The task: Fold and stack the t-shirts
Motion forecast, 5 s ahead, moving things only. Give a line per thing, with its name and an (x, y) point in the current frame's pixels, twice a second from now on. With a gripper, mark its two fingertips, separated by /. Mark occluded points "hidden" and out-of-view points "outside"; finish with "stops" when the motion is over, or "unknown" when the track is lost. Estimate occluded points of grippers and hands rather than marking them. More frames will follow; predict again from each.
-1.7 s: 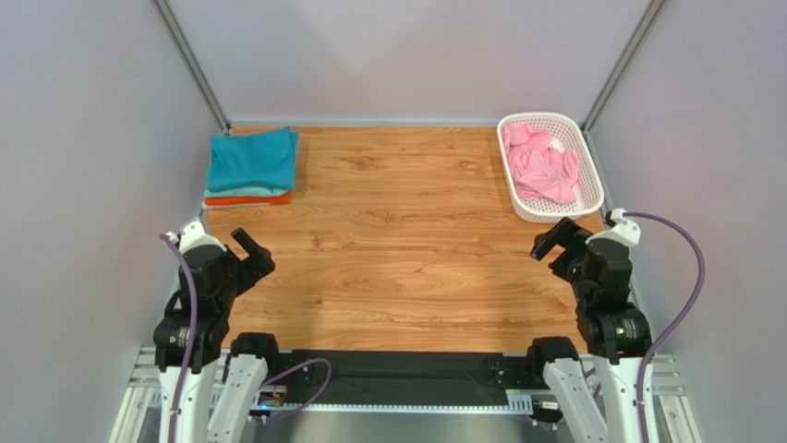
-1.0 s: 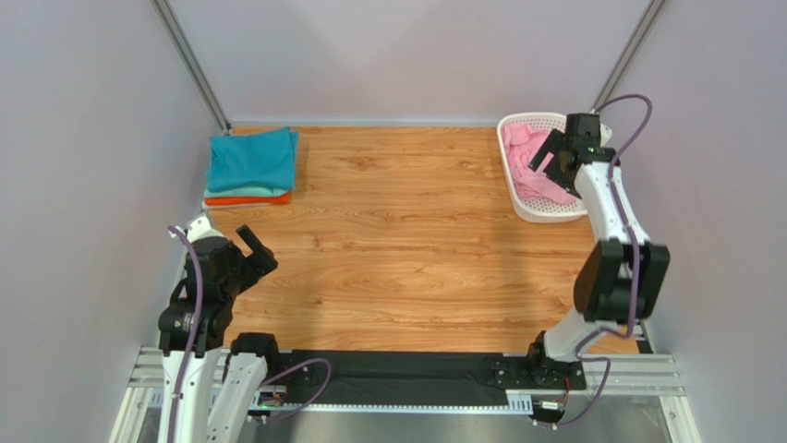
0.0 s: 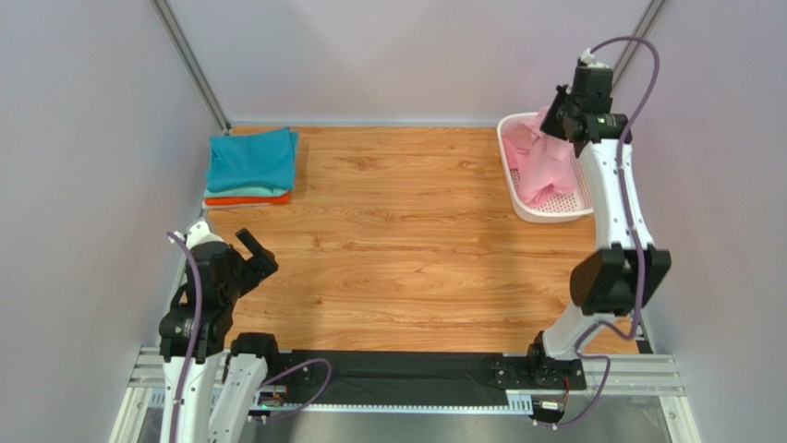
pink t-shirt: (541, 158) (453, 206) (395, 244) (403, 256) (403, 256) (403, 256) (402, 255) (400, 253) (397, 252) (393, 246) (395, 238)
robot's left gripper: (239, 275)/(271, 253) (240, 276)/(271, 254) (249, 277)/(279, 256) (294, 286)/(320, 267) (316, 252)/(340, 238) (338, 242)/(338, 242) (329, 236)/(329, 236) (326, 232)/(326, 232) (324, 232)/(324, 232) (315, 225)/(315, 225) (258, 205)/(258, 205)
robot's right gripper: (547, 125)/(547, 125) (468, 98)/(469, 97) (466, 217)/(485, 215) (477, 239)/(515, 242) (506, 255)/(541, 267) (507, 257)/(535, 272) (503, 244)/(516, 249) (509, 240)/(510, 241) (502, 227)/(523, 237) (511, 225)/(511, 225) (571, 185)/(571, 185)

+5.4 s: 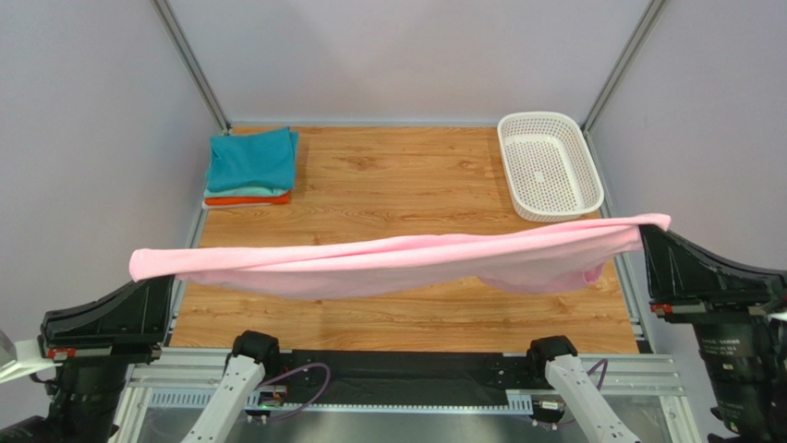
pink t-shirt: (412, 260) (404, 302) (416, 287) (416, 287) (416, 285) (417, 264) (417, 240) stops
robot's left gripper: (170, 255)/(170, 255) (244, 192)/(244, 192) (268, 232)/(299, 215) (295, 272)/(324, 257) (306, 276)/(335, 263) (312, 248)/(340, 236) (313, 219)/(341, 208) (311, 233)/(344, 224) (318, 272)/(346, 269) (332, 266)/(350, 264) (339, 272)/(339, 272)
robot's right gripper: (651, 216)/(651, 216) (548, 191)/(548, 191) (487, 215)/(520, 225) (474, 244)/(506, 250) (461, 254)/(493, 260) (461, 225)/(492, 232) (460, 200)/(490, 208) (465, 207)/(498, 214) (483, 260)/(516, 268) stops

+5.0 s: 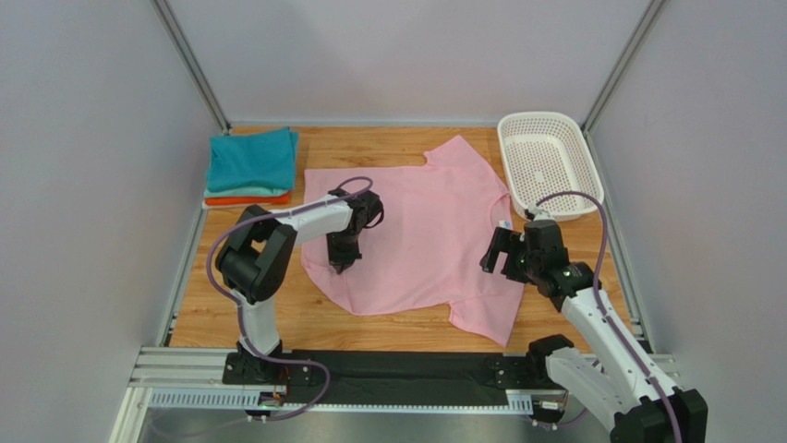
robot's left gripper: (339, 271)/(339, 271) (333, 276)/(333, 276) (309, 306)/(309, 306) (297, 306)/(316, 297) (325, 279)/(344, 275) (337, 282)/(341, 281) (322, 297)/(324, 296) (290, 329)/(306, 320) (284, 309)/(316, 289) (310, 247)/(340, 234) (325, 224)/(353, 214)
robot's right gripper: (482, 262)/(515, 271) (481, 261)/(514, 270) (479, 263)/(512, 271) (478, 265)/(511, 273) (478, 265)/(511, 273) (478, 265)/(511, 273) (478, 265)/(511, 273) (476, 267)/(509, 275) (473, 266)/(505, 274) (446, 220)/(478, 225) (446, 209)/(476, 215)

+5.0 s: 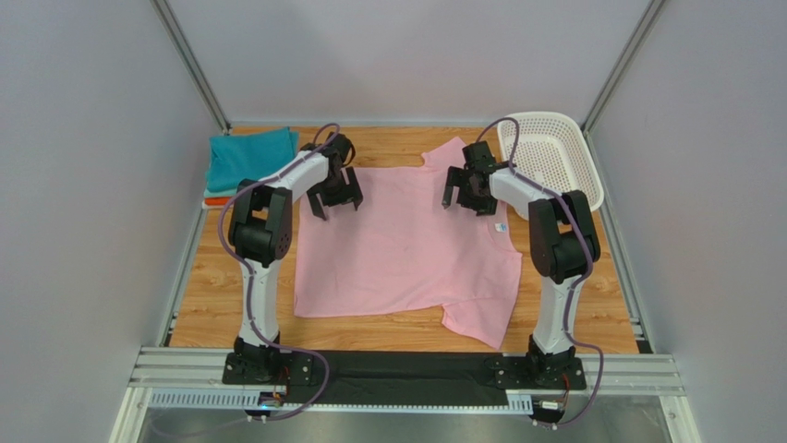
pink t-shirt: (409, 239) (411, 225) (411, 225) (411, 225) (411, 225) (410, 225) (408, 226) (408, 226) (408, 232) (406, 234) (406, 223)
robot's left gripper: (327, 218)/(355, 209) (327, 203)/(355, 193) (303, 249)/(335, 234) (288, 314)/(313, 295) (296, 301)/(306, 293) (300, 295)/(300, 295) (295, 296)/(295, 296) (295, 298)/(295, 298) (293, 303)/(293, 303) (295, 294)/(295, 294) (297, 257)/(297, 257)
robot's right gripper: (448, 206)/(479, 213) (446, 192)/(476, 200) (462, 208)/(495, 215) (478, 252)/(511, 259) (478, 265)/(512, 273) (472, 282)/(506, 289) (465, 314)/(496, 316) (475, 320)/(488, 321) (477, 336)/(479, 336) (481, 306)/(483, 306) (483, 264)/(484, 264)

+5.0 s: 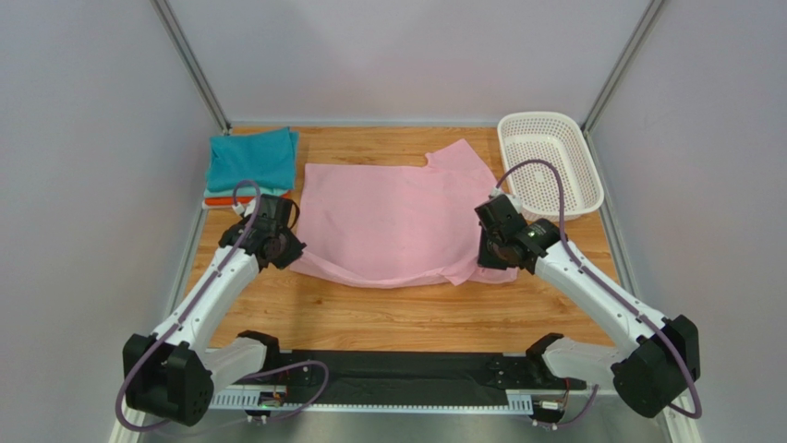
pink t-shirt: (406, 222) (406, 216) (406, 215) (406, 214) (406, 213) (404, 212) (402, 211) (401, 213) (403, 220) (399, 266) (398, 271)
robot's left gripper: (298, 255)/(298, 255) (303, 231)/(303, 231) (299, 231)/(299, 231) (288, 230)/(314, 210) (306, 250)/(333, 231) (311, 264)/(338, 246) (306, 266)/(332, 247) (303, 249)/(331, 230) (307, 262)/(335, 246) (291, 309)/(320, 289) (281, 288)/(311, 267)
robot's right gripper: (484, 262)/(485, 262) (489, 239)/(491, 239) (481, 225)/(483, 225) (465, 208)/(494, 210) (446, 235)/(476, 238) (432, 223)/(460, 227) (420, 193)/(447, 198) (444, 219)/(475, 223) (456, 247)/(489, 250) (453, 305)/(488, 306) (444, 289)/(479, 288)

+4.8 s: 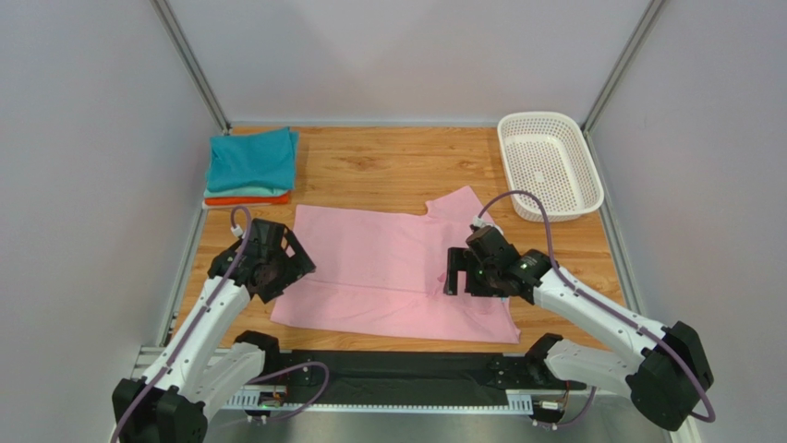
robot's left gripper: (283, 291)/(312, 270) (280, 295)/(310, 275) (278, 293)/(308, 273) (283, 235)/(313, 218) (297, 207)/(311, 201) (299, 212)/(309, 208) (304, 209)/(304, 209) (305, 214)/(305, 214) (305, 212)/(305, 212) (305, 216)/(305, 216) (306, 218)/(306, 218)
robot's right gripper: (446, 290)/(480, 291) (451, 278)/(485, 278) (447, 267)/(481, 265) (451, 259)/(485, 257) (455, 264)/(490, 262) (456, 265)/(491, 263) (456, 265)/(491, 263) (447, 225)/(482, 226) (447, 177)/(478, 182) (449, 183)/(475, 186) (466, 194)/(466, 194)

